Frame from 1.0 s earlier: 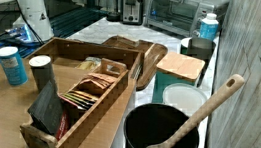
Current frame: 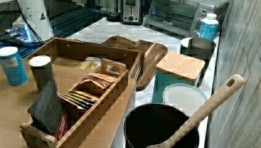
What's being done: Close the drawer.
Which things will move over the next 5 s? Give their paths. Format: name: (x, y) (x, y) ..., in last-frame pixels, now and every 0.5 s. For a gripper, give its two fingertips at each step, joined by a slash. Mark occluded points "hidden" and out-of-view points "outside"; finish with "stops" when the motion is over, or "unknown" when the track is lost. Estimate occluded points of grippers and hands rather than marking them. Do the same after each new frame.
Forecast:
wooden drawer: (90, 61) (90, 61) (90, 61) (90, 61) (90, 61) (90, 61) (89, 62) (87, 65) (82, 70) hidden hidden
yellow and white snack packet: (89, 64) (89, 64) (89, 64) (89, 64) (89, 64) (89, 64) (88, 65) (86, 67) (82, 72) hidden hidden
robot gripper: outside outside outside (125, 42)/(128, 43) (118, 44)/(121, 44) (109, 46)/(112, 47) (105, 48)/(108, 49) (101, 51)/(104, 52) (95, 60)/(98, 60) (90, 69)/(93, 70) (89, 71)/(92, 72)

